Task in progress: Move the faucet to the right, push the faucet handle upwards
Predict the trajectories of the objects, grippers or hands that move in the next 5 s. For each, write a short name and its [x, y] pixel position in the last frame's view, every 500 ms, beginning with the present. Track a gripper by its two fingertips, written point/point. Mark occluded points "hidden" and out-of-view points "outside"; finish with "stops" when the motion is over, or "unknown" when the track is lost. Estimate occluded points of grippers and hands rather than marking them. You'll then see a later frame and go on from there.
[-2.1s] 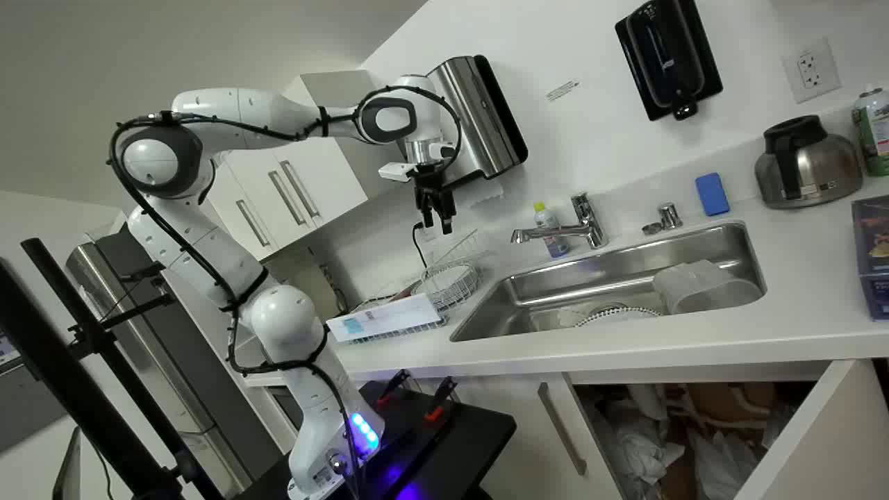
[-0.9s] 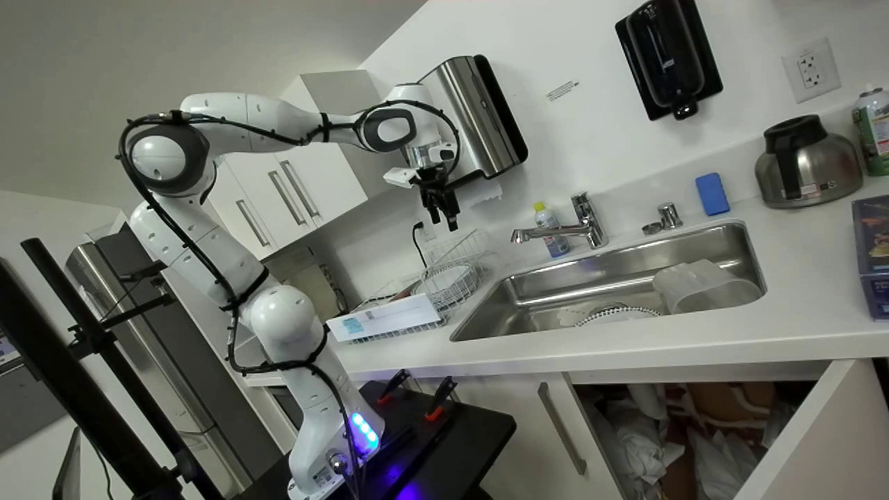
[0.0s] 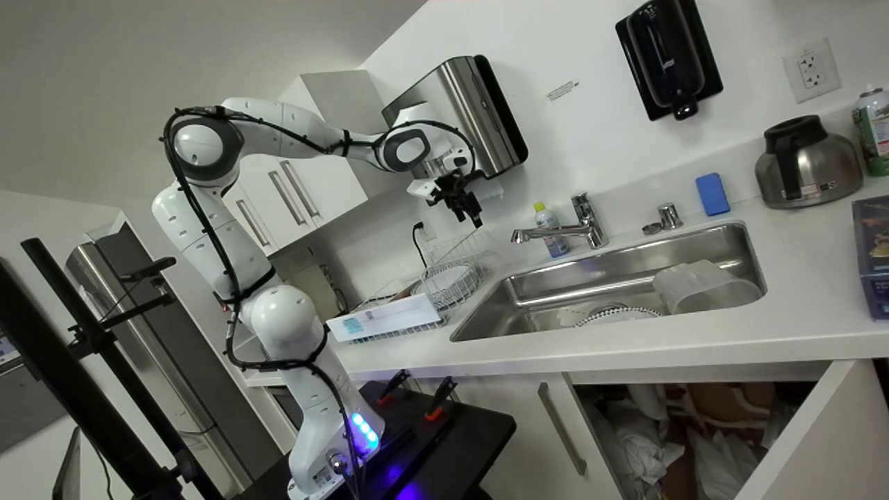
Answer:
chrome faucet spout: [551, 233] [551, 233] [551, 233] [551, 233] [551, 233] [554, 233] [563, 231] [579, 226] [599, 217] [604, 214] [610, 212]
gripper: [480, 225]/[464, 220] [491, 229]/[475, 225] [502, 228]/[491, 226] [504, 225]/[504, 225] [512, 230]/[512, 230] [521, 233]/[521, 233] [538, 235]/[537, 235] [564, 230]/[564, 230] [592, 222]/[592, 222] [612, 213]/[611, 213] [614, 210]/[614, 210]

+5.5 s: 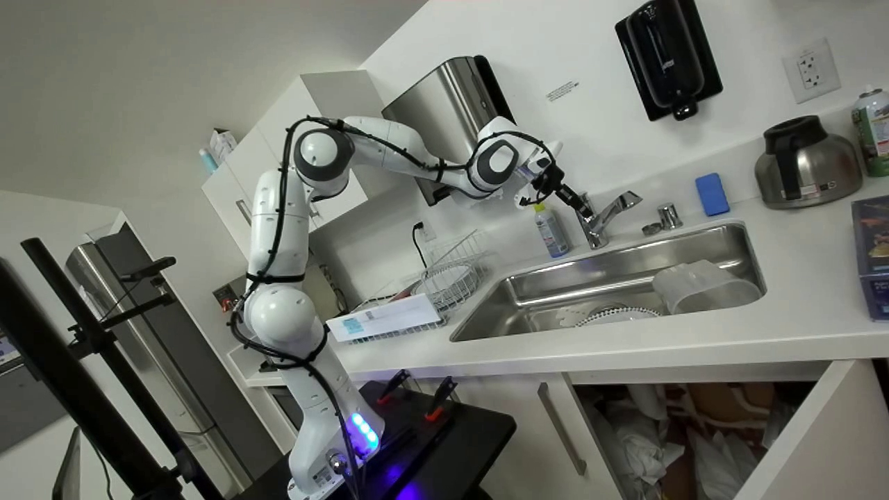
gripper: [590, 214]/[589, 214] [567, 207]/[567, 207] [560, 202]/[559, 200] [568, 203]/[559, 189] [570, 208]/[556, 185] [571, 209]/[558, 186] [578, 210]/[565, 186] [581, 206]/[568, 182] [582, 204]/[569, 180] [582, 206]/[569, 184] [580, 200]/[574, 191]

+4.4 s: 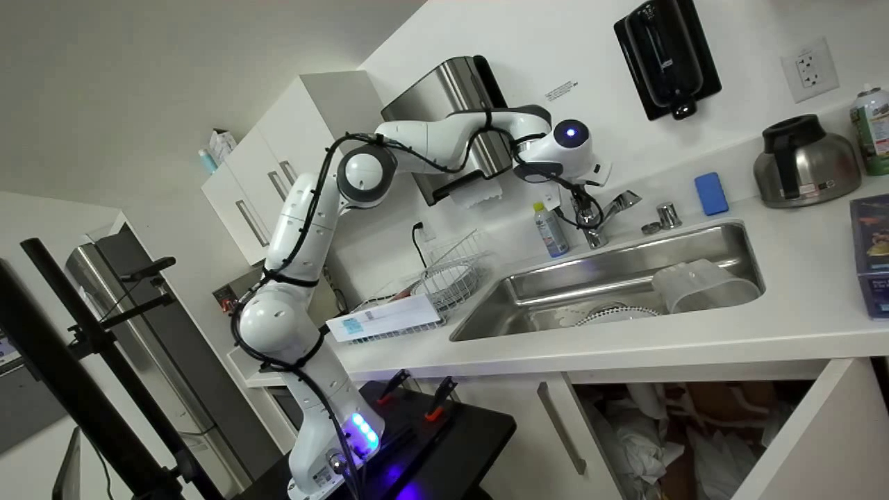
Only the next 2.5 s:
gripper: [582, 206]/[569, 183] [580, 200]/[573, 189] [576, 191]/[575, 188] [576, 188]/[574, 186] [587, 177]/[579, 168] [587, 163]/[569, 152]

